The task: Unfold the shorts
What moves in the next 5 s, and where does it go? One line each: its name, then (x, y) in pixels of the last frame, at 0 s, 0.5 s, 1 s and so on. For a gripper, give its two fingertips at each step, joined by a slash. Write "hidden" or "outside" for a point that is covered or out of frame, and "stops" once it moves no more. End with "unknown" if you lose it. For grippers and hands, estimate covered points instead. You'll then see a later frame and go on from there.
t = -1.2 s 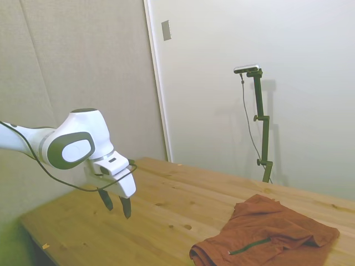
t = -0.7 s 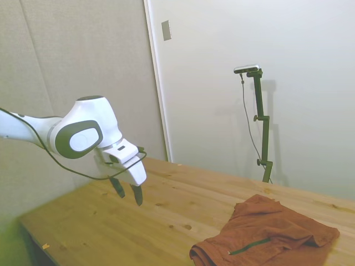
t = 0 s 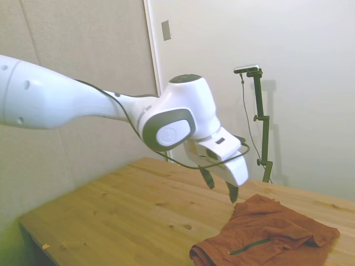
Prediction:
rust-orange shorts: (265, 240) (265, 240) (265, 240) (265, 240) (265, 240) (265, 240) (266, 239) (263, 234) (250, 229) (237, 226) (230, 225)
gripper: (232, 200)/(213, 187) (295, 224)/(271, 203) (314, 238)/(292, 214) (309, 245)/(290, 221) (305, 242)/(291, 224) (302, 237)/(295, 229) (298, 225)/(298, 225) (269, 173)/(269, 173) (205, 164)/(205, 164) (167, 185)/(167, 185) (159, 186)/(157, 187)

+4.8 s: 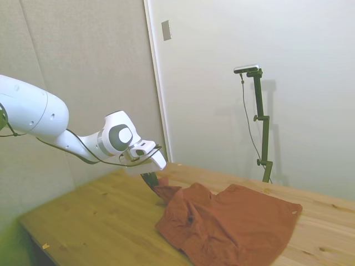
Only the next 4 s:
rust-orange shorts: (230, 225) (230, 226) (230, 226) (230, 226) (230, 226) (230, 226) (229, 226) (221, 227) (206, 230)
gripper: (158, 189)/(158, 189) (160, 179)/(154, 179) (164, 198)/(152, 197) (176, 209)/(163, 208) (180, 213)/(167, 211) (180, 214)/(171, 213) (174, 218)/(170, 218) (153, 226)/(153, 226) (134, 241)/(134, 241)

